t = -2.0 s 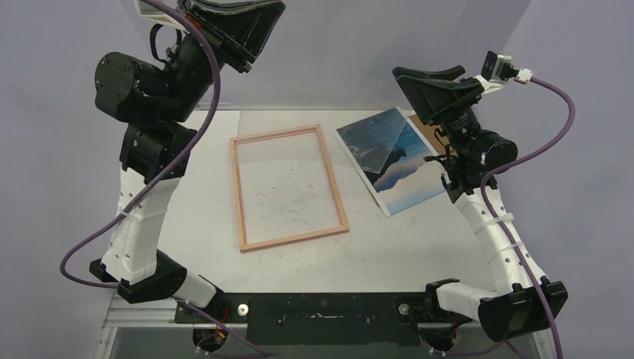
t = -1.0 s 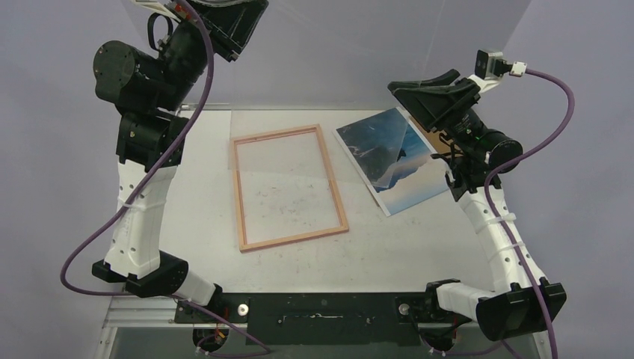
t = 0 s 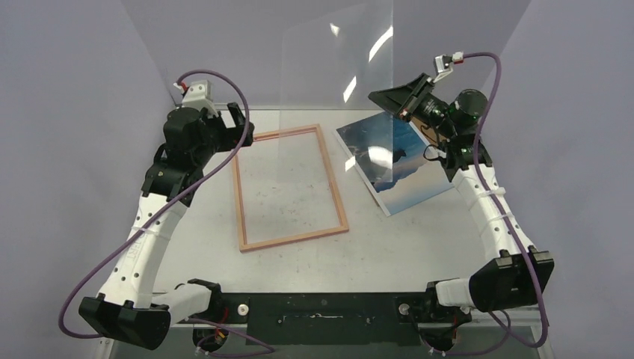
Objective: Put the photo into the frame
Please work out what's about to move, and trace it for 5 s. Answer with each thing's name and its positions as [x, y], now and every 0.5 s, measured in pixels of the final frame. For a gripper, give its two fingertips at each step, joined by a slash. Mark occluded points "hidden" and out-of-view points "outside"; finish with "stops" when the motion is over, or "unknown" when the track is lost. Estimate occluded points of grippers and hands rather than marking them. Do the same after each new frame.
clear glass pane: [335, 97] [292, 137] [273, 158] [274, 165] [278, 171] [282, 176] [284, 180] [285, 181] [286, 181] [286, 179] [284, 175]
robot's left gripper: [220, 127]/[253, 123] [190, 172]/[222, 159] [194, 192]/[221, 176] [210, 198]/[226, 185] [223, 198]/[233, 189] [226, 193]/[234, 186] [231, 189]/[236, 184] stops
robot's right gripper: [370, 94]/[371, 95] [307, 135]/[309, 136] [280, 147]/[281, 147] [293, 154]/[294, 155] [303, 156]/[304, 157] [311, 163]/[312, 164] [314, 168]/[314, 169] [315, 172]/[315, 173] [315, 171]/[316, 172] [316, 169]/[317, 171] [312, 160]/[313, 161]

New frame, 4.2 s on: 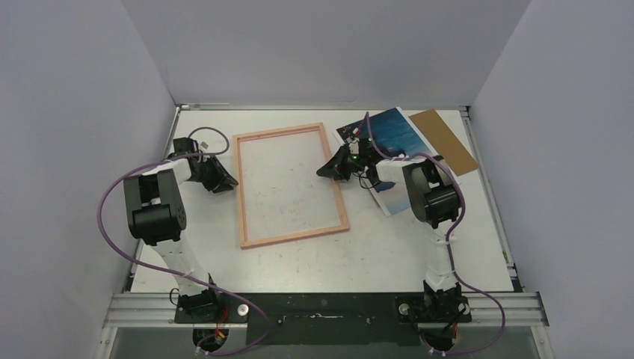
robot's left gripper: [233, 187]/[237, 183] [234, 186]/[238, 182] [234, 185]/[238, 181] [234, 184]/[238, 181] [234, 184]/[238, 180] [234, 184]/[238, 180] [233, 185]/[237, 180] [233, 185]/[237, 181] [229, 187]/[234, 183] [222, 189]/[230, 183] [206, 176]/[220, 167]
robot's right gripper: [317, 173]/[318, 174] [315, 164]/[316, 166] [310, 157]/[311, 158] [311, 159]/[311, 160] [312, 163]/[312, 164] [310, 171]/[314, 174] [310, 171]/[319, 176] [311, 170]/[319, 175] [316, 174]/[327, 179] [325, 172]/[339, 176] [329, 180]/[347, 184]

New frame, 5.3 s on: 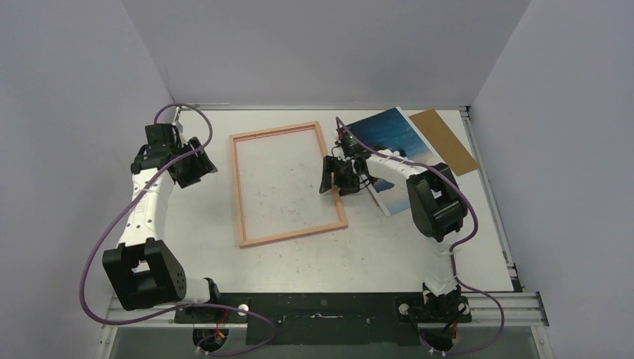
robot's left gripper: [200, 178]/[215, 169] [186, 186]/[211, 169] [189, 182]/[208, 162] [273, 167]/[292, 157] [345, 160]/[359, 157] [375, 163]/[384, 164] [369, 175]/[379, 177] [365, 176]/[375, 178] stops
robot's right gripper: [321, 192]/[338, 194] [318, 192]/[335, 194] [371, 157]/[390, 163] [424, 181]/[438, 195] [421, 194]/[430, 210] [415, 201]/[422, 216] [410, 191]/[416, 208] [406, 182]/[409, 199] [406, 174]/[406, 191] [401, 176]/[404, 191] [406, 174]/[407, 176]

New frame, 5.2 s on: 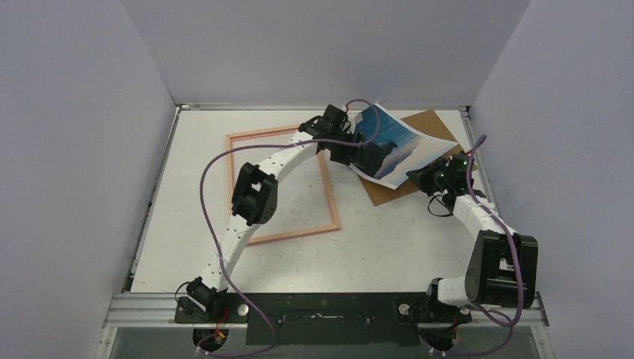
blue landscape photo: [394, 148] [391, 139] [386, 132] [383, 131] [382, 133] [381, 134] [379, 133] [379, 128] [364, 96] [290, 99] [233, 104]
robot's left gripper: [351, 163]/[364, 165] [345, 122]/[360, 136] [334, 121]/[353, 135] [342, 126]/[357, 146] [362, 131]/[373, 150] [367, 140]/[369, 143] [368, 137]/[369, 139] [364, 134]/[365, 135] [335, 100]/[337, 101] [272, 94]/[274, 94] [235, 103]/[237, 102]
robot's right gripper: [408, 173]/[409, 175] [416, 151]/[417, 152] [414, 127]/[414, 129] [411, 112]/[412, 114] [408, 115]/[409, 117] [406, 113]/[407, 115] [406, 109]/[407, 114] [411, 74]/[412, 96] [426, 57]/[432, 73] [388, 82]/[403, 95] [322, 139]/[348, 134]

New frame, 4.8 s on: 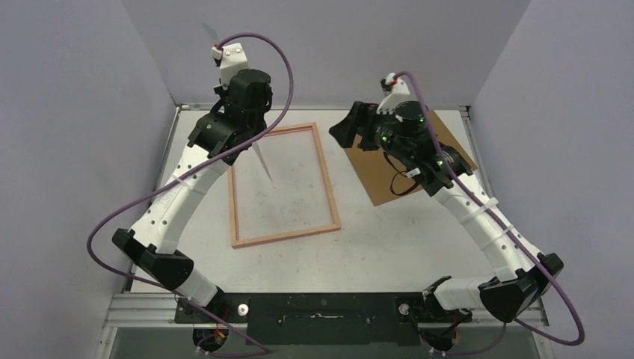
blue landscape photo: [238, 102] [224, 109] [239, 117] [250, 137] [262, 158] [272, 177] [274, 176] [276, 176] stops
robot's left gripper: [238, 98]/[241, 98] [233, 100]/[235, 99] [243, 107]/[245, 106] [269, 122]/[271, 122] [255, 121]/[256, 120] [244, 150]/[245, 149] [244, 153]/[244, 152] [246, 154]/[247, 153] [250, 154]/[251, 153] [252, 155]/[253, 154] [245, 163]/[253, 155]
robot's right gripper: [332, 129]/[357, 128] [302, 152]/[329, 140] [294, 154]/[322, 142] [325, 115]/[349, 116] [333, 116]/[352, 125] [338, 134]/[359, 144] [338, 139]/[360, 149] [337, 144]/[358, 154] stops

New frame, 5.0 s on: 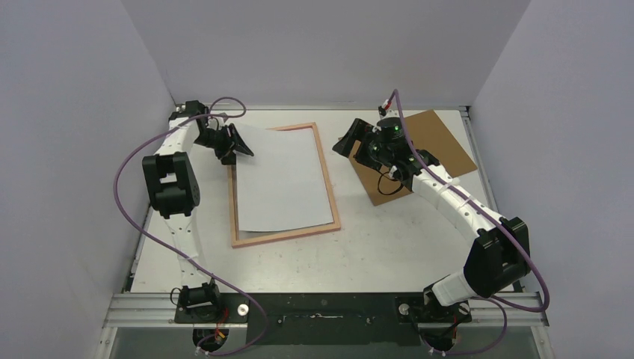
robot's left gripper: [246, 162]/[253, 155] [215, 154]/[231, 147] [173, 152]/[203, 139] [194, 144]/[221, 131] [288, 160]/[312, 152] [329, 172]/[352, 166] [341, 177]/[362, 170] [345, 180]/[365, 172] [344, 185]/[362, 178] [339, 187]/[356, 182] [337, 187]/[354, 182]
robot's right gripper: [335, 148]/[356, 157] [340, 149]/[362, 159] [371, 145]/[395, 156] [385, 167]/[411, 175] [420, 150]/[444, 161] [437, 142]/[460, 152] [443, 135]/[465, 146] [444, 133]/[467, 144] [444, 132]/[465, 144] [439, 143]/[458, 160] [436, 157]/[455, 175]

